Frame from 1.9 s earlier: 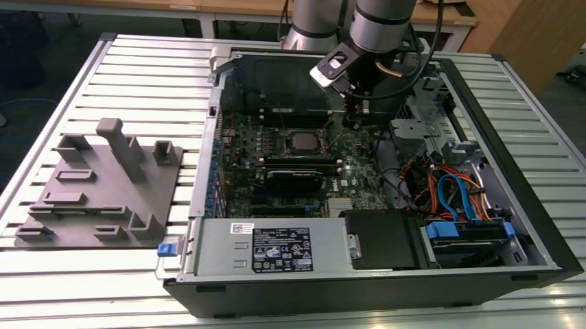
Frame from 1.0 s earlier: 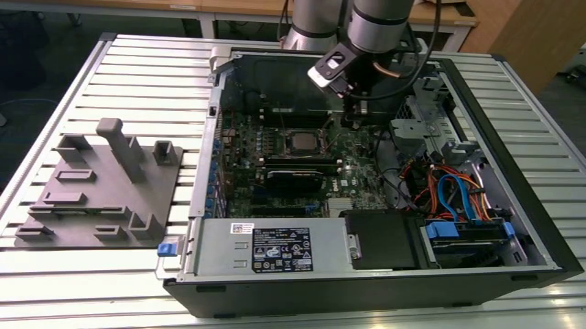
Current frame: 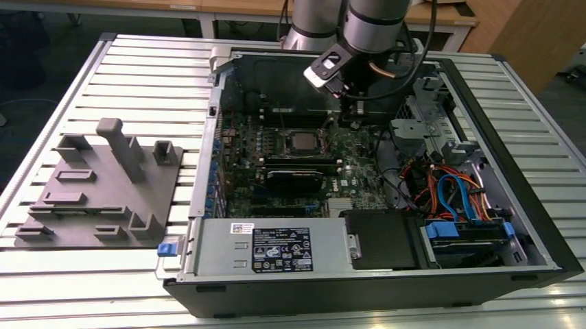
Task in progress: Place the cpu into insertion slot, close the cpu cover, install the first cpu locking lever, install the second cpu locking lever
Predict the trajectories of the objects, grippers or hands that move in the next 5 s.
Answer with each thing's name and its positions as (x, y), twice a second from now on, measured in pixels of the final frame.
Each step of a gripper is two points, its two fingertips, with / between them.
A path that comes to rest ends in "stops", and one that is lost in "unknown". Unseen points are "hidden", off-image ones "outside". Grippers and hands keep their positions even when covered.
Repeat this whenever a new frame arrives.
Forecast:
metal CPU socket cover: (326, 131) (325, 130) (322, 131) (317, 134) (313, 137) (308, 139) stops
black robot gripper: (341, 126)/(346, 127) (339, 126)/(344, 126) (337, 125)/(342, 126) (335, 125)/(340, 126) (332, 125)/(338, 126) (330, 125)/(335, 126) stops

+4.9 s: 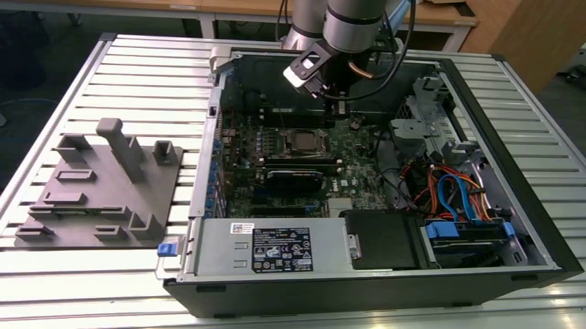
black robot gripper: (327, 125)/(332, 126) (324, 126)/(330, 127) (319, 127)/(325, 128) (312, 129)/(317, 130) (305, 131)/(311, 132) (304, 133)/(309, 134) (302, 134)/(307, 135) (299, 135)/(305, 136) (297, 136)/(302, 137) (295, 137)/(300, 138) (293, 139)/(298, 140)

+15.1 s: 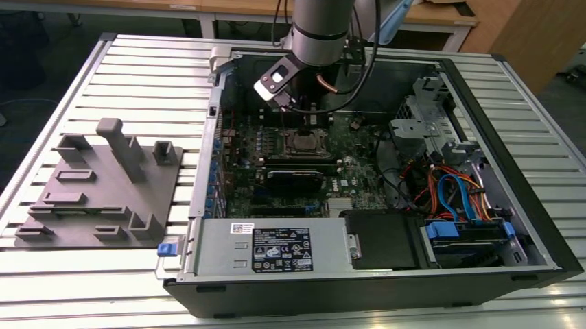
black robot gripper: (301, 134)/(307, 135) (301, 133)/(307, 134) (301, 132)/(307, 133) (301, 130)/(307, 131) (302, 129)/(307, 130) (302, 128)/(308, 129) (302, 127)/(308, 128) (302, 125)/(308, 126) (303, 123)/(308, 124) stops

